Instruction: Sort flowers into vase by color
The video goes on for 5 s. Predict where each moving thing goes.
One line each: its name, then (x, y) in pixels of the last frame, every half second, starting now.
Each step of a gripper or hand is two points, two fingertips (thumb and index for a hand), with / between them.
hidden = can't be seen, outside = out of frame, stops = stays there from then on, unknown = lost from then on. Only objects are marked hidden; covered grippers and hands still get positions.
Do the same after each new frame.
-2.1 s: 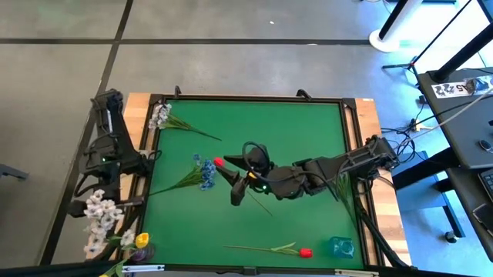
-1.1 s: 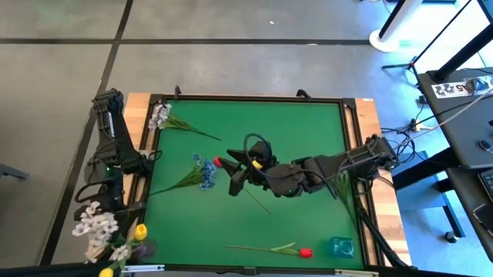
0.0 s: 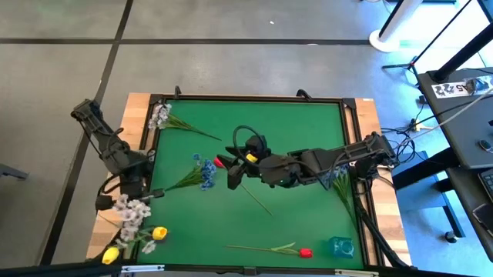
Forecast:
robot's left gripper: (140, 227)/(132, 229) (137, 225)/(124, 228) (149, 216)/(139, 222) (139, 222)/(126, 227) (141, 211)/(130, 217) (129, 200)/(116, 206) (161, 138)/(160, 145) (167, 128)/(169, 130) (176, 124)/(181, 124) (178, 117)/(185, 113) (172, 118)/(177, 112)
robot's right gripper: (218, 155)/(226, 148) (215, 162)/(226, 150) (214, 171)/(225, 157) (215, 173)/(225, 158) (215, 169)/(226, 156) (216, 167)/(227, 153) (217, 157)/(230, 144) (214, 135)/(226, 123) (221, 136)/(227, 117) (236, 132)/(242, 114) (257, 100)/(265, 85)

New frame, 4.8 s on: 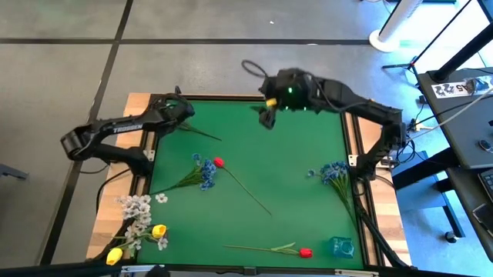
white flower bunch: (174, 122) (186, 118) (199, 114) (212, 120) (221, 131) (170, 174) (115, 195) (103, 191) (98, 183) (93, 175) (90, 179)
robot's left gripper: (173, 117)/(179, 112) (177, 125)/(181, 120) (201, 115)/(201, 115) (238, 100)/(238, 100) (225, 138)/(225, 138) (171, 189)/(171, 189) (118, 211)/(118, 211) (74, 186)/(74, 186) (75, 165)/(75, 165) (96, 179)/(96, 179) (94, 188)/(94, 188)
robot's right gripper: (251, 108)/(259, 91) (266, 99)/(272, 85) (272, 100)/(276, 86) (282, 104)/(281, 88) (264, 133)/(262, 109) (238, 141)/(244, 119) (236, 137)/(245, 118) (236, 137)/(246, 118) (237, 136)/(247, 117) (239, 132)/(250, 116) (240, 128)/(253, 115)

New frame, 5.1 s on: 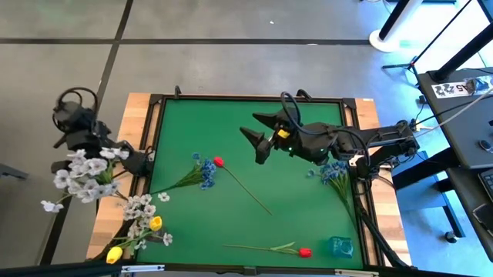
white flower bunch: (89, 179) (94, 186) (102, 198) (105, 204) (107, 209) (109, 214) (112, 219) (122, 222) (105, 221) (112, 219) (122, 216)
robot's left gripper: (97, 189)/(97, 189) (100, 198)/(100, 198) (107, 210)/(107, 210) (117, 216)/(117, 216) (112, 220)/(111, 220) (104, 221)/(104, 221) (112, 228)/(111, 228) (122, 228)/(118, 228) (121, 228)/(113, 227) (133, 218)/(128, 219) (140, 219)/(136, 221)
robot's right gripper: (241, 127)/(253, 115) (242, 123)/(255, 112) (243, 119)/(257, 109) (242, 112)/(255, 105) (243, 113)/(256, 107) (242, 115)/(254, 110) (243, 116)/(255, 111) (242, 118)/(256, 112) (237, 125)/(250, 114) (233, 137)/(245, 124) (239, 142)/(250, 129)

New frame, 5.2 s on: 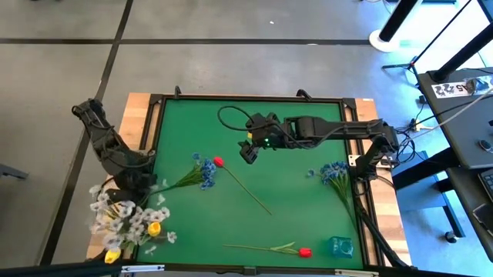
white flower bunch: (122, 215) (113, 219) (102, 221) (102, 217) (102, 215) stops
red tulip: (239, 182) (239, 182) (239, 182) (239, 182) (239, 180) (240, 178) (249, 181) (295, 201) (333, 227) (343, 249) (339, 252)
robot's left gripper: (142, 217)/(139, 219) (135, 209)/(132, 211) (141, 203)/(138, 205) (160, 187)/(155, 191) (174, 148)/(171, 157) (184, 150)/(184, 157) (190, 147)/(190, 156) (193, 153)/(192, 162) (213, 155)/(213, 164) (219, 160)/(218, 169) (220, 165)/(218, 168)
robot's right gripper: (239, 143)/(250, 130) (234, 151)/(244, 138) (231, 159)/(241, 146) (230, 160)/(240, 147) (220, 165)/(230, 152) (227, 174)/(230, 169) (230, 165)/(230, 165) (260, 175)/(260, 174) (330, 234)/(330, 234) (339, 258)/(339, 258) (336, 262)/(336, 262)

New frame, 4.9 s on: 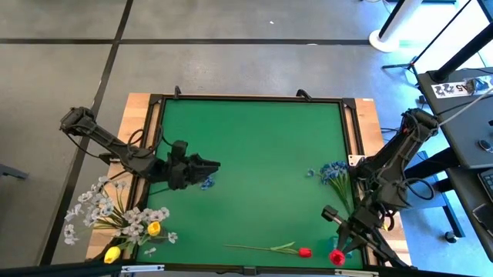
red tulip: (339, 252) (341, 254) (342, 254) (339, 264) (341, 266) (344, 266) stops
blue flower bunch: (337, 183) (337, 183) (337, 183) (337, 183) (337, 183) (337, 183) (336, 185) (322, 178) (315, 178) (347, 215) (345, 228)
robot's left gripper: (220, 165)/(218, 169) (225, 165)/(222, 168) (230, 171)/(226, 174) (244, 174)/(242, 180) (248, 181)/(247, 189) (248, 182)/(247, 192) (248, 185)/(246, 194) (249, 180)/(248, 188) (248, 179)/(247, 187) (250, 168)/(250, 175) (250, 160)/(251, 167)
robot's right gripper: (337, 261)/(337, 260) (337, 262)/(336, 261) (342, 264)/(342, 264) (337, 264)/(331, 258) (350, 234)/(346, 224) (339, 188)/(347, 180) (329, 186)/(337, 179) (324, 184)/(327, 182) (310, 179)/(310, 178) (349, 219)/(348, 218) (346, 230)/(345, 229)

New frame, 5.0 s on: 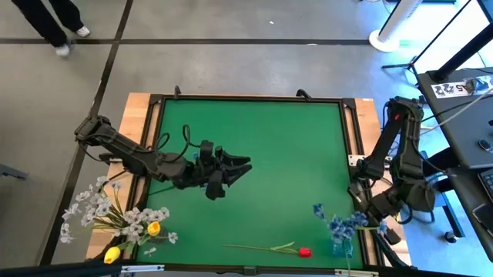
blue flower bunch: (345, 228) (346, 233) (347, 238) (347, 239) (348, 235) stops
blue flower bunch: (194, 176) (194, 176) (194, 176) (194, 177) (203, 173) (224, 164) (250, 156) (261, 159) (261, 161) (293, 170) (379, 224)
hand on the left: outside outside outside (50, 22)/(47, 27) (108, 43)/(105, 50) (211, 27)/(209, 33) (273, 54)/(268, 57) (342, 56)/(336, 58) (385, 60)/(381, 64) outside outside
hand on the right: outside outside outside (138, 15)/(144, 18) (177, 14)/(182, 17) (230, 13)/(235, 16) outside outside outside outside outside
robot's left gripper: (250, 160)/(251, 167) (248, 169)/(251, 175) (215, 184)/(219, 191) (184, 175)/(189, 183) (188, 176)/(194, 185) (211, 176)/(212, 176) (262, 159)/(262, 160) (270, 176)/(270, 177) (272, 176)/(271, 178) (266, 174)/(266, 179) (236, 182)/(234, 190)
robot's right gripper: (346, 230)/(345, 229) (352, 238)/(346, 231) (372, 240)/(362, 228) (368, 233)/(360, 223) (365, 231)/(360, 221) (348, 190)/(344, 179) (310, 175)/(310, 162) (276, 184)/(275, 162) (260, 171)/(261, 159) (268, 165)/(268, 163) (381, 243)/(380, 242)

